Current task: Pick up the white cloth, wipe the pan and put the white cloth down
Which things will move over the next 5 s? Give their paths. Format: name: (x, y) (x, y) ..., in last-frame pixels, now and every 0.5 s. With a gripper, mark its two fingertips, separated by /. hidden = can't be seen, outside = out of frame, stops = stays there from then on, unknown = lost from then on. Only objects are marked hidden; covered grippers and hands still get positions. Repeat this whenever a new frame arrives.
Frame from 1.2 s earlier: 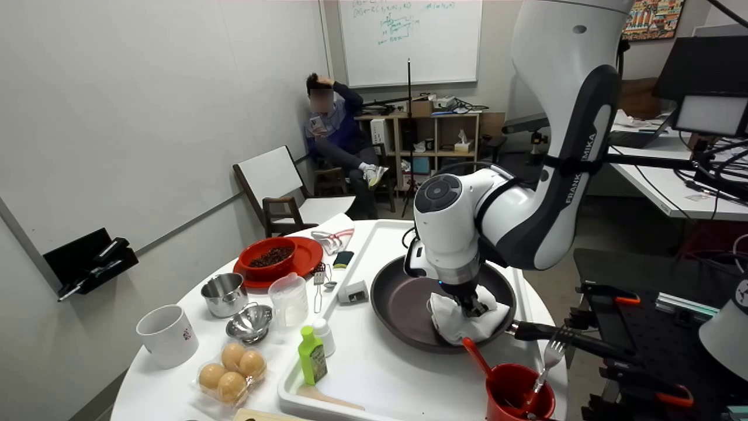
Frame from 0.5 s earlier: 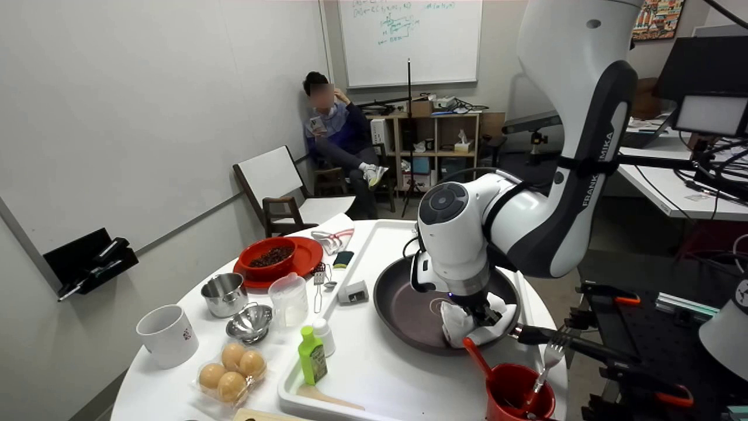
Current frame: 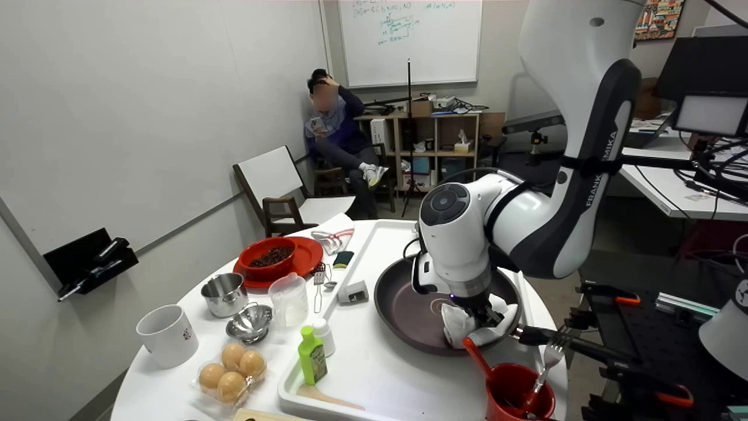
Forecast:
white cloth: (478, 323) (465, 323) (451, 321) (436, 310) (426, 293) (427, 276) (445, 283) (460, 291) (465, 308) (449, 309) (431, 306)
gripper: (473, 319)/(478, 323) (463, 320)/(467, 324) (447, 313)/(451, 318) (432, 299)/(436, 304) (421, 285)/(424, 289) (424, 266)/(426, 270) (441, 271)/(443, 276) (456, 283)/(460, 287) (460, 297)/(464, 301) (449, 308)/(453, 313) (426, 293)/(429, 298)

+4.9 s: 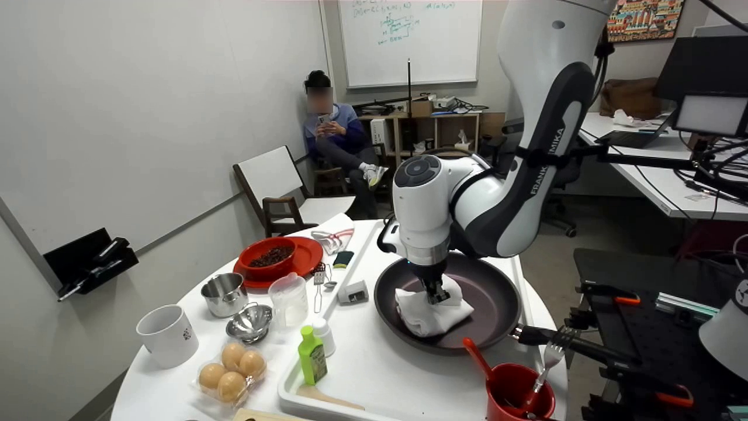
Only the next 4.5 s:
white cloth: (432, 308) (421, 293) (396, 263) (378, 225) (373, 227) (378, 235) (383, 243) (387, 250) stops
gripper: (429, 296)/(432, 301) (419, 282)/(421, 287) (399, 250)/(400, 254) (381, 212)/(380, 215) (377, 216)/(375, 220) (385, 225)/(383, 228) (395, 231)/(393, 235) (394, 243)/(392, 247) (390, 234)/(381, 249) (382, 227)/(369, 247)

